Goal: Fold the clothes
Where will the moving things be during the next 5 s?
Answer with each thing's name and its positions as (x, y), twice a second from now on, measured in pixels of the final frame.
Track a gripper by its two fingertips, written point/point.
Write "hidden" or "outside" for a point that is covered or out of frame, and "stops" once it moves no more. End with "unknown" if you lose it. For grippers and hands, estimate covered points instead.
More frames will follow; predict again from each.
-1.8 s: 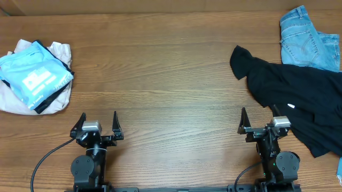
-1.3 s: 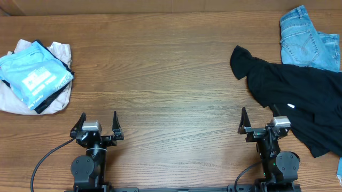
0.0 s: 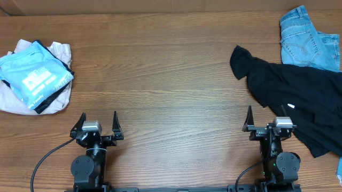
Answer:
black T-shirt: (301, 97) (301, 97) (301, 97) (301, 97) (301, 97) (301, 97) (301, 97) (280, 99) (259, 101) (253, 102) (247, 103)
robot's left gripper: (85, 114)/(114, 112) (87, 114)/(115, 112) (84, 113)/(114, 110) (83, 99)/(113, 96) (88, 96)/(117, 94) (88, 96)/(117, 94) (88, 96)/(117, 94) (88, 88)/(113, 86) (87, 87)/(116, 86) (132, 78)/(158, 84) (160, 90)/(181, 93)
robot's right gripper: (250, 107)/(280, 107) (247, 108)/(276, 107) (249, 102)/(279, 102) (243, 79)/(271, 79) (241, 79)/(263, 80) (243, 81)/(262, 82) (252, 85)/(252, 85) (209, 67)/(209, 67) (187, 75)/(198, 70) (252, 56)/(281, 56) (261, 61)/(290, 64)

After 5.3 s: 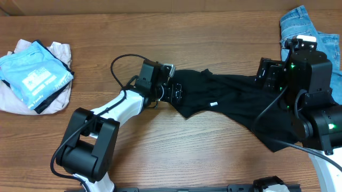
black T-shirt: (243, 103) (243, 103) (243, 103) (239, 100) (218, 89) (200, 85) (181, 81) (167, 78) stops
robot's left gripper: (168, 88)/(185, 92) (165, 88)/(183, 90) (169, 88)/(174, 88) (170, 84)/(170, 84) (104, 33)/(108, 32) (115, 54)/(138, 47) (148, 72)/(171, 68) (141, 71)/(162, 64) (148, 66)/(151, 65) (145, 71)/(145, 71) (86, 74)/(89, 71)
robot's right gripper: (261, 62)/(290, 65) (261, 63)/(290, 67) (261, 63)/(290, 67) (261, 65)/(290, 68) (261, 65)/(290, 68) (260, 65)/(291, 68) (259, 68)/(290, 72) stops

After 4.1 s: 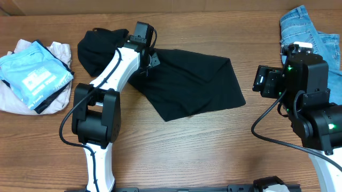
robot's left gripper: (149, 66)/(149, 66) (141, 74)/(141, 74) (74, 81)/(88, 72) (88, 83)/(112, 69) (106, 92)/(131, 89) (120, 95)/(120, 95) (109, 83)/(122, 83) (108, 83)/(125, 84) (109, 82)/(124, 84) (116, 87)/(116, 87) (115, 90)/(115, 90)
robot's right gripper: (259, 70)/(290, 74) (259, 71)/(290, 74) (258, 71)/(289, 74) (256, 71)/(287, 74) (256, 72)/(287, 75) (256, 72)/(287, 75) (255, 73)/(286, 75) stops

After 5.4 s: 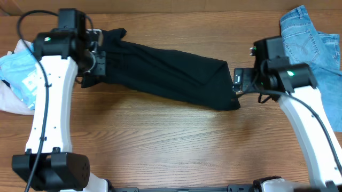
black T-shirt: (160, 72) (159, 73) (159, 73) (159, 73) (158, 70) (156, 61) (159, 64) (165, 69) (169, 52) (172, 10) (179, 47)
robot's left gripper: (98, 71)/(98, 71) (94, 71)/(94, 71) (94, 71)/(94, 71) (94, 72)/(94, 72) (94, 73)/(94, 73) (90, 59)/(90, 59) (51, 24)/(51, 24) (44, 9)/(44, 9) outside outside (113, 51)/(113, 51)
robot's right gripper: (238, 81)/(267, 82) (227, 96)/(252, 99) (223, 109)/(246, 113) (221, 110)/(241, 114) (229, 109)/(230, 109) (241, 85)/(241, 85) (298, 39)/(298, 39) (300, 31)/(300, 31) outside (283, 10)/(284, 10) (269, 67)/(270, 67)

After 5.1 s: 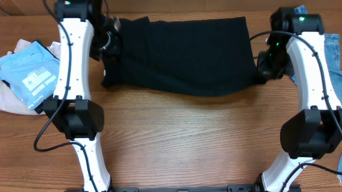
black T-shirt: (181, 57) (183, 66) (184, 75) (185, 83) (184, 77) stops
robot's left gripper: (120, 61)/(120, 61) (126, 100)/(126, 100) (121, 118)/(121, 118) (120, 118)/(120, 118) (117, 91)/(117, 91) (116, 83)/(117, 83) (111, 85)/(117, 82) (116, 88)/(116, 88) (118, 98)/(121, 97) (100, 107)/(113, 102) (109, 110)/(120, 107)
robot's right gripper: (267, 82)/(267, 82) (265, 106)/(265, 106) (268, 120)/(268, 120) (273, 114)/(273, 114) (269, 92)/(270, 92) (263, 88)/(263, 88) (254, 80)/(269, 86) (256, 83)/(265, 87) (252, 88)/(266, 93) (252, 90)/(266, 95) (250, 91)/(264, 96)

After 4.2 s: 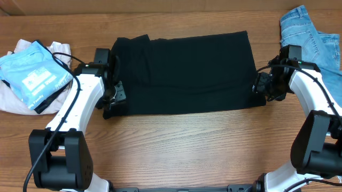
robot's left gripper: (107, 104)/(119, 101) (105, 110)/(118, 106) (109, 110)/(120, 107) (114, 109)/(116, 108) (115, 107)/(115, 107) (106, 107)/(106, 107) (98, 106)/(98, 106) (98, 103)/(100, 103) (117, 84)/(120, 83) (129, 105)/(131, 104) (129, 107)/(131, 107)
robot's right gripper: (252, 89)/(266, 94) (252, 90)/(266, 96) (249, 91)/(260, 94) (246, 97)/(254, 99) (250, 99)/(259, 101) (250, 100)/(258, 102) (251, 100)/(258, 102) (251, 100)/(259, 103) (251, 104)/(259, 107) (250, 117)/(260, 121) (252, 103)/(263, 108)

